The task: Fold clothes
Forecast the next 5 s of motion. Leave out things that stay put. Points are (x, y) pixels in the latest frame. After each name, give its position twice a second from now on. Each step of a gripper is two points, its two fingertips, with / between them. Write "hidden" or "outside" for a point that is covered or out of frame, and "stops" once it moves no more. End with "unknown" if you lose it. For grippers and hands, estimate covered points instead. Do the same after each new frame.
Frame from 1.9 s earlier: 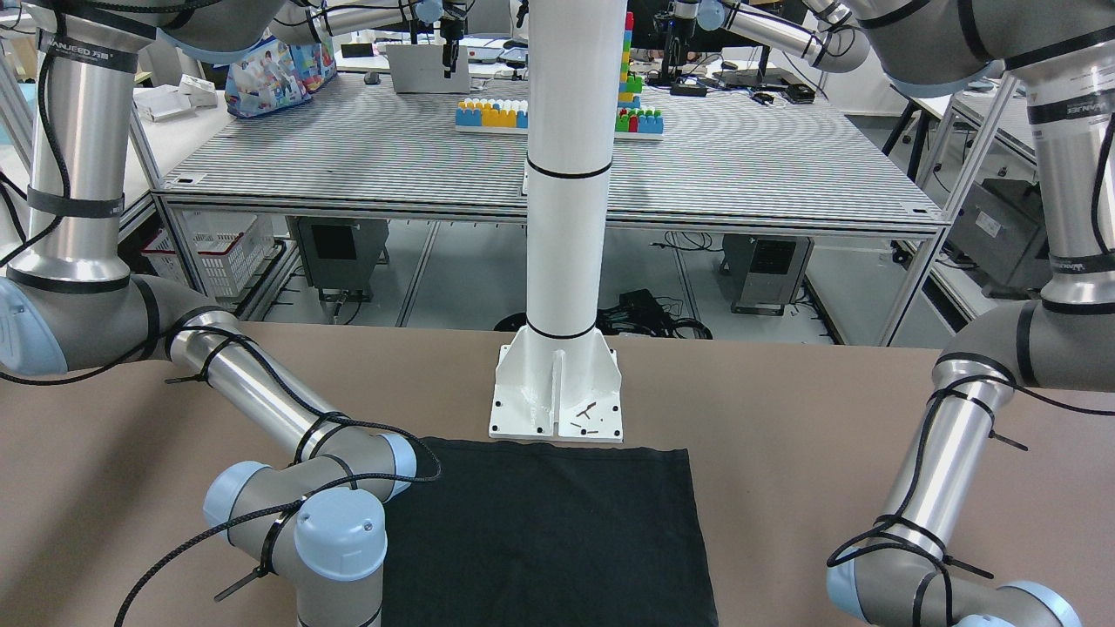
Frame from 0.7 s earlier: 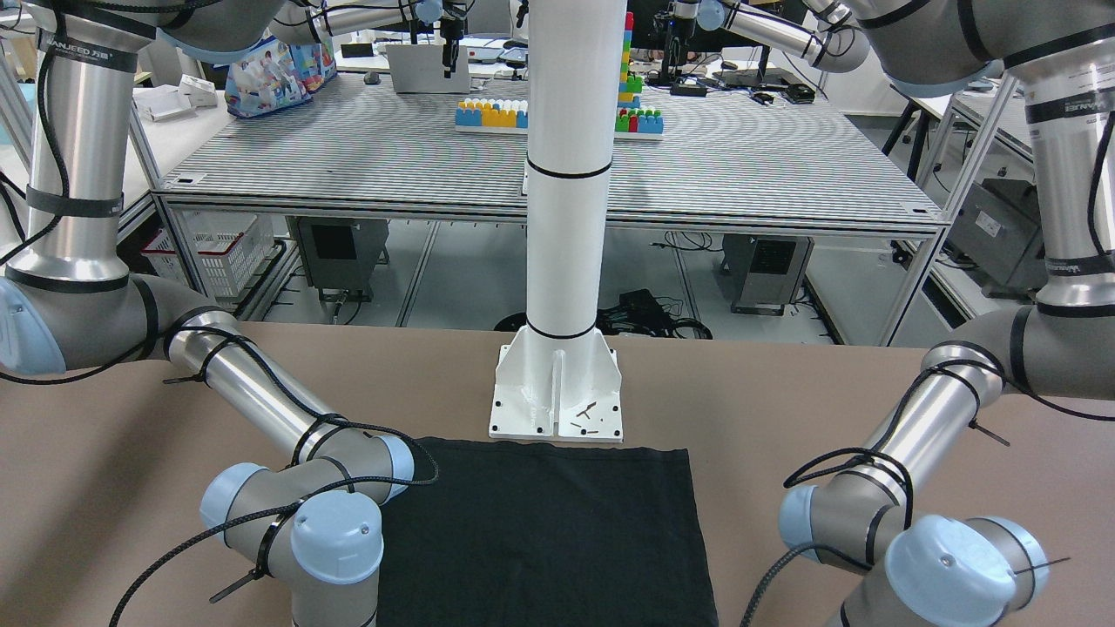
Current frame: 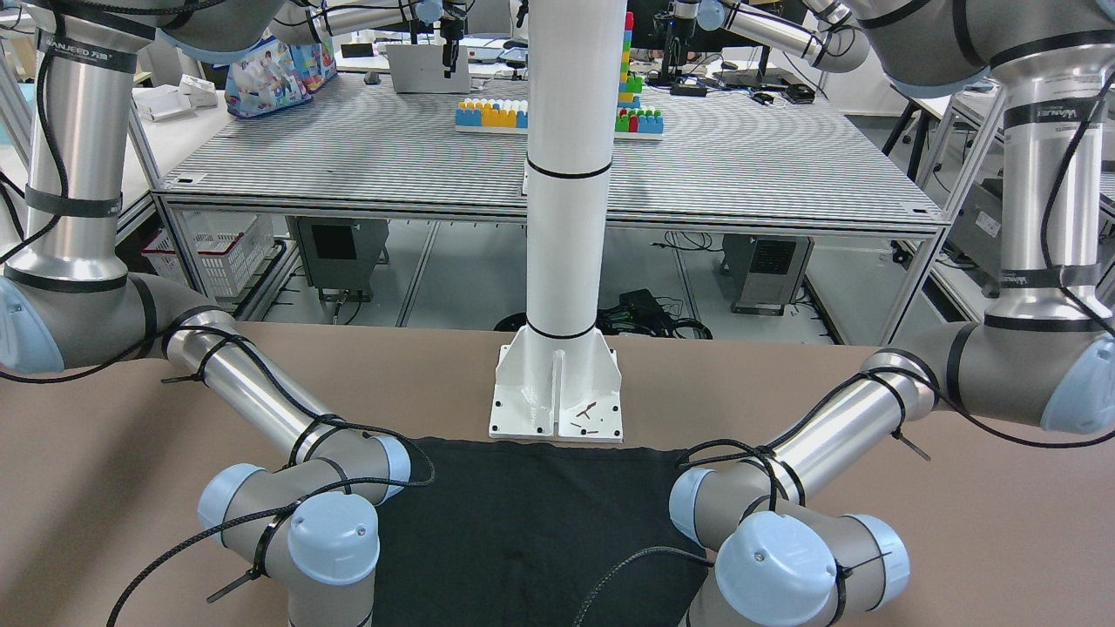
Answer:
left gripper: outside outside outside (376, 505)/(429, 519) (371, 468)/(413, 481) (365, 426)/(395, 438) (361, 425)/(386, 436) (359, 429)/(378, 437) stops
right gripper: outside outside outside (659, 547)/(716, 564) (659, 547)/(716, 564) (659, 547)/(716, 563) (659, 547)/(716, 563) (659, 547)/(716, 563) (662, 546)/(719, 561) (668, 532)/(723, 546) (677, 493)/(727, 507)

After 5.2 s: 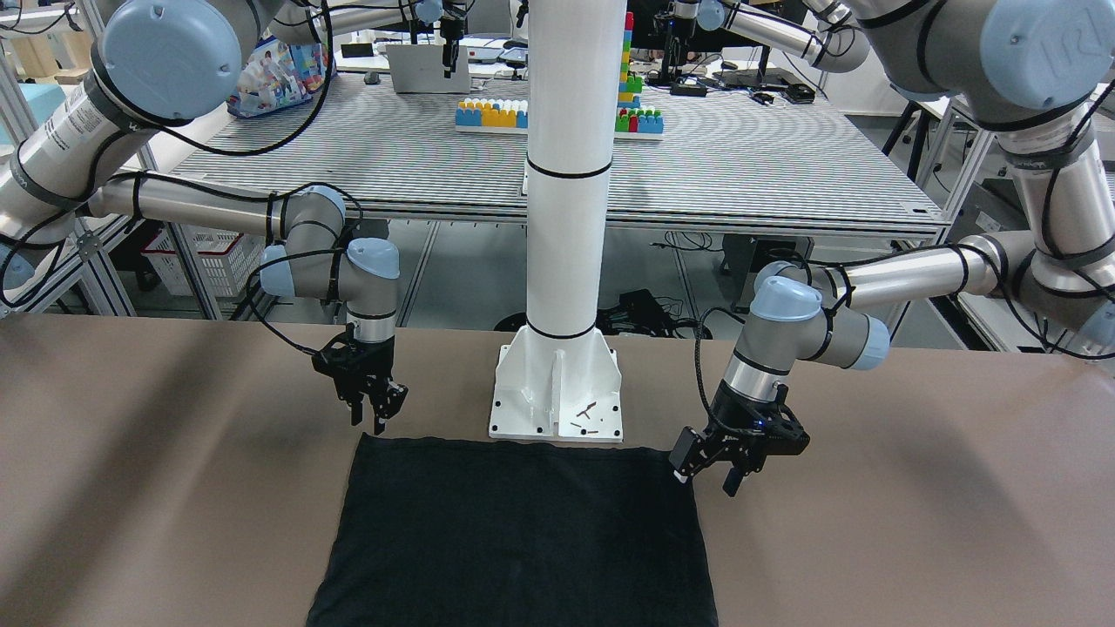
right gripper: (679, 479)/(728, 493) (677, 477)/(726, 492) (676, 475)/(725, 491) (676, 475)/(725, 490) (679, 464)/(723, 475) (682, 451)/(720, 458) (679, 448)/(709, 454) (673, 449)/(693, 456) (681, 448)/(692, 452) (689, 443)/(694, 445) (700, 457)/(706, 459)

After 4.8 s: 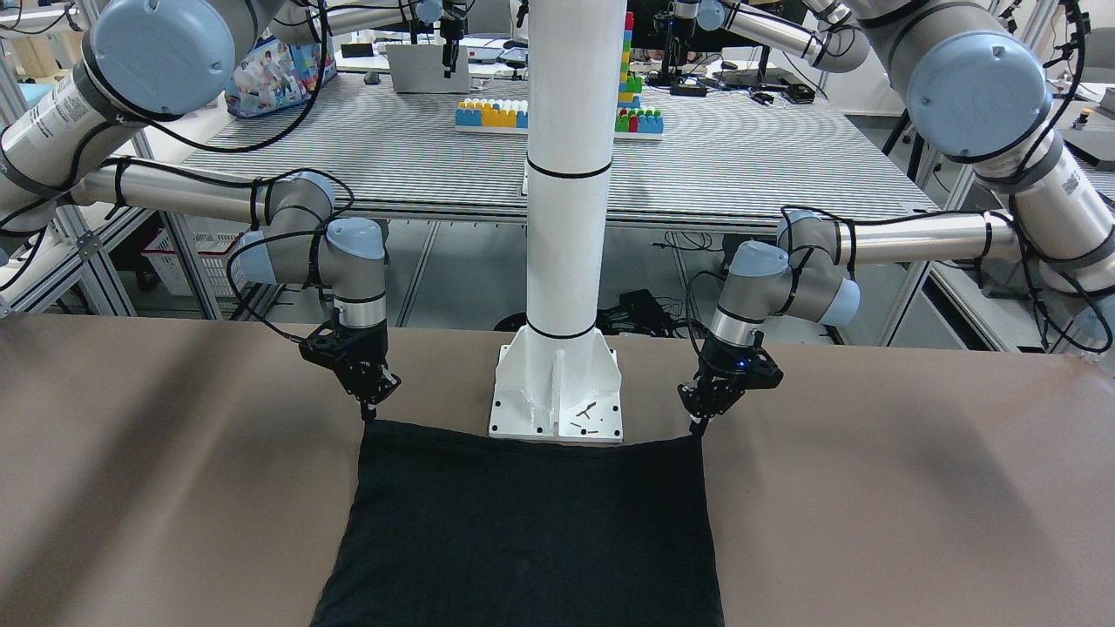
black shirt: (526, 533) (518, 558) (509, 584) (495, 607) (436, 613) (377, 619) (331, 623) hidden hidden hidden hidden
left gripper: (366, 418)/(371, 420) (330, 475)/(337, 476) (295, 532)/(302, 532) (263, 583)/(272, 582) outside outside outside outside outside outside outside
right gripper: (693, 434)/(699, 435) (712, 499)/(719, 501) (731, 564)/(740, 567) (747, 622)/(758, 625) outside outside outside outside outside outside outside

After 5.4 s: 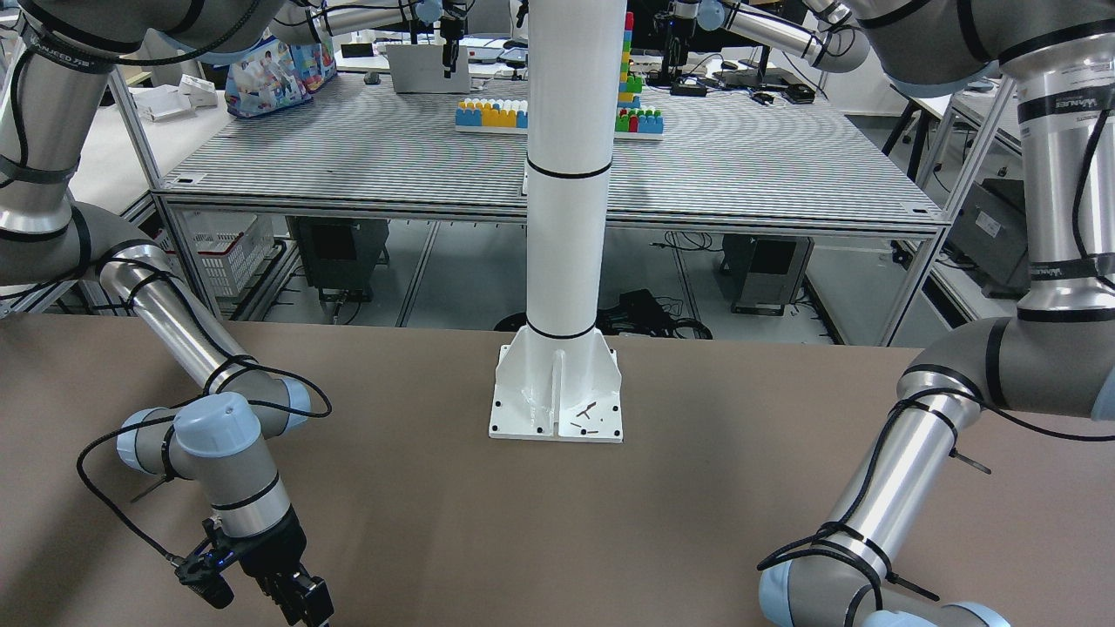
black shirt: hidden hidden hidden (425, 571) (436, 555) (449, 549) (463, 543) stops
left gripper: (305, 625)/(324, 625) (308, 625)/(322, 624) (311, 625)/(321, 624) (349, 522)/(357, 518) (393, 434)/(400, 428) (410, 424)/(416, 419) (426, 415)/(433, 410) (398, 430)/(417, 425) (387, 437)/(410, 432) stops

